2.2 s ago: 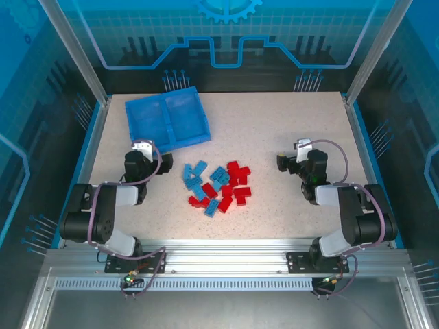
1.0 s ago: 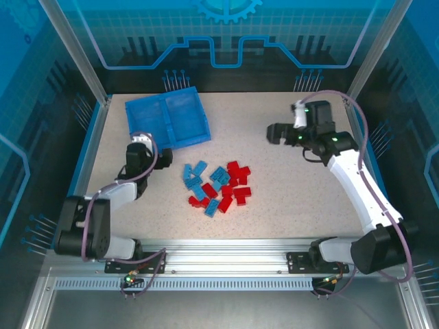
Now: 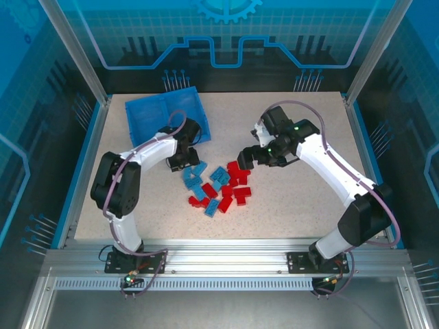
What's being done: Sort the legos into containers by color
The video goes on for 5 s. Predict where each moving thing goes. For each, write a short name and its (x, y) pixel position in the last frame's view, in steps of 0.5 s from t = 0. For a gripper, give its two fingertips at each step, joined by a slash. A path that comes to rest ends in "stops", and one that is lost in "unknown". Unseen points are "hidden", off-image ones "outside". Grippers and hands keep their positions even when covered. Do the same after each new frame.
long blue lego brick: (187, 172) (187, 172) (179, 161) hidden (155, 132) (158, 132) hidden hidden (158, 132) stops
robot's left gripper: (179, 168)/(192, 164) (183, 172)/(189, 171) (166, 143)/(171, 141) (141, 122)/(145, 120) (147, 127)/(155, 124) (142, 105)/(151, 100) (167, 143)/(191, 144) (165, 143)/(189, 153) (156, 141)/(181, 143) (151, 143)/(177, 141) (150, 148)/(176, 148)
robot's right gripper: (242, 166)/(265, 164) (244, 166)/(267, 164) (243, 157)/(266, 154) (243, 155)/(266, 153) (246, 153)/(270, 152) (242, 159)/(266, 158) (227, 168)/(246, 163) (226, 167)/(236, 164) (211, 141)/(220, 139) (178, 122)/(188, 120) (180, 128)/(193, 126)

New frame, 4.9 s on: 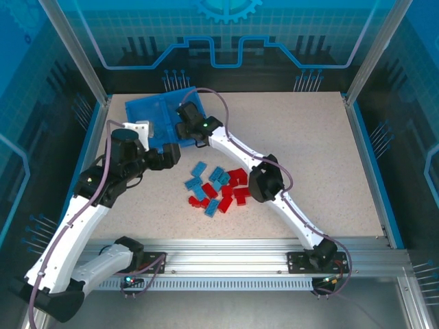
long blue lego brick: (199, 169) (199, 169) (199, 169) (198, 169) (197, 167) (196, 154) hidden hidden hidden (148, 143) (148, 143)
robot's left gripper: (150, 148)/(176, 147) (153, 154)/(179, 152) (172, 171)/(195, 170) (194, 168)/(209, 169) (195, 168)/(201, 170) (191, 144)/(198, 145) (147, 112)/(153, 109) (148, 133)/(156, 128) (141, 111)/(152, 104) (168, 141)/(187, 147) (171, 169)/(186, 189)
robot's right gripper: (180, 130)/(191, 127) (182, 123)/(197, 121) (228, 131)/(252, 127) (243, 158)/(267, 153) (243, 159)/(266, 156) (240, 154)/(263, 152) (237, 153)/(261, 151) (239, 152)/(263, 151) (235, 154)/(259, 153) (221, 173)/(239, 172) (219, 177)/(232, 176)

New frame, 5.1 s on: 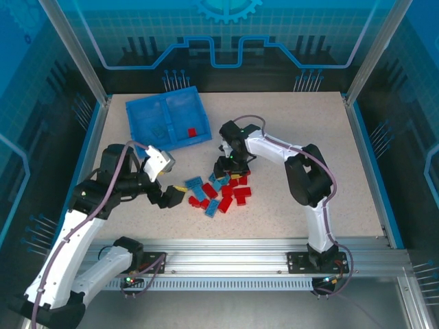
small blue lego brick: (224, 179) (215, 165) (206, 151) (188, 153) hidden hidden (94, 178) (95, 176) (99, 173) (106, 164) hidden
robot's left gripper: (171, 169)/(186, 190) (173, 168)/(187, 188) (162, 157)/(183, 173) (120, 154)/(144, 139) (120, 173)/(138, 150) (112, 170)/(128, 149) (88, 184)/(99, 163) (91, 181)/(98, 167) (94, 179)/(98, 171) (106, 154)/(109, 148) (149, 111)/(154, 106)
robot's right gripper: (219, 178)/(231, 178) (221, 180)/(228, 180) (216, 162)/(224, 161) (180, 135)/(188, 132) (170, 142)/(180, 140) (190, 138)/(211, 130) (209, 135)/(232, 129) (211, 137)/(235, 132) (211, 134)/(234, 129) (211, 133)/(235, 128) (215, 135)/(238, 131)

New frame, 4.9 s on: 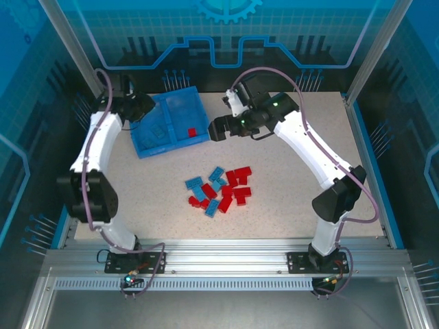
long red lego brick: (243, 172) (243, 172) (243, 172) (243, 172) (243, 172) (243, 173) (247, 173) (232, 137) hidden hidden (181, 125)
robot's left gripper: (145, 110)/(150, 105) (150, 117)/(160, 109) (154, 99)/(168, 91) (189, 141)/(208, 158) (190, 139)/(209, 157) (192, 143)/(211, 160) (189, 144)/(209, 161) (174, 137)/(199, 148) (138, 150)/(165, 142) (136, 166)/(163, 157) (163, 187)/(186, 177)
robot's right gripper: (213, 135)/(236, 131) (223, 138)/(247, 134) (227, 148)/(251, 145) (235, 170)/(257, 168) (239, 166)/(260, 176) (240, 168)/(253, 178) (248, 172)/(254, 176) (242, 130)/(248, 133) (188, 102)/(194, 100) (176, 116)/(188, 112) (184, 110)/(206, 106)

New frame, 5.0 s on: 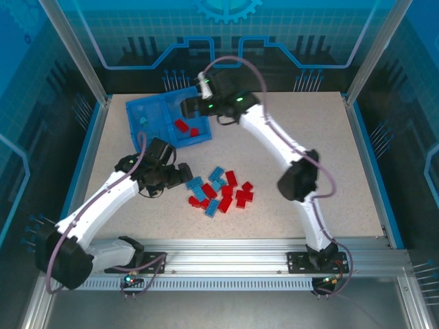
long blue lego brick: (193, 182) (193, 182) (192, 182) (192, 182) hidden hidden (153, 119) hidden (155, 121) stops
small red lego brick: (247, 186) (247, 186) (247, 186) (247, 186) (247, 186) (247, 186) (247, 186) (247, 186) (247, 186) (248, 186) (242, 171)
robot's left gripper: (163, 187)/(186, 177) (181, 188)/(203, 179) (184, 189)/(200, 183) (181, 187)/(195, 182) (142, 134)/(155, 124) (143, 122)/(154, 113) (141, 118)/(154, 105) (167, 113)/(189, 107) (180, 144)/(201, 153) (181, 143)/(202, 153) (180, 147)/(201, 156)
robot's right gripper: (185, 110)/(207, 105) (233, 144)/(256, 143) (242, 143)/(265, 144) (232, 158)/(252, 158) (231, 150)/(250, 149) (232, 147)/(252, 147) (235, 145)/(256, 146) (241, 170)/(263, 171) (240, 188)/(259, 185) (243, 188)/(255, 185) (244, 183)/(249, 182)

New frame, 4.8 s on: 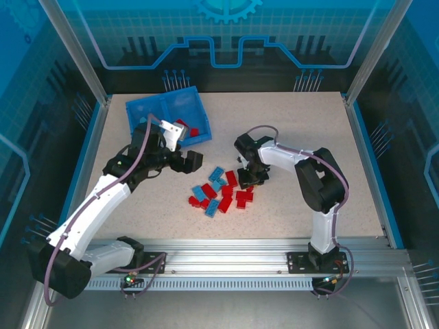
small red lego brick: (250, 186) (230, 147) hidden (180, 132) (180, 133) (182, 135) (182, 136) (182, 136) hidden (182, 136) (182, 136)
long blue lego brick: (216, 174) (216, 174) (216, 174) (216, 174) (216, 174) (216, 174) (216, 174) (213, 174) (211, 159) hidden hidden
long blue lego brick: (218, 184) (218, 184) (218, 184) (218, 184) (218, 184) (218, 184) (218, 184) (218, 184) (219, 167) (195, 124) (152, 108)
robot's left gripper: (181, 147)/(201, 156) (163, 140)/(188, 142) (145, 159)/(169, 147) (144, 169)/(166, 154) (151, 177)/(172, 161) (194, 171)/(217, 169) (205, 176)/(222, 179) (208, 177)/(217, 177) (208, 165)/(215, 165) (185, 112)/(192, 110) (137, 109)/(144, 105)
robot's right gripper: (245, 187)/(252, 186) (224, 145)/(229, 144) (194, 122)/(199, 122) (176, 126)/(183, 125) (183, 115)/(196, 115) (250, 137)/(270, 138) (264, 145)/(286, 148) (276, 152)/(298, 158) (278, 152)/(301, 159) (271, 142)/(293, 149) (273, 141)/(295, 149)

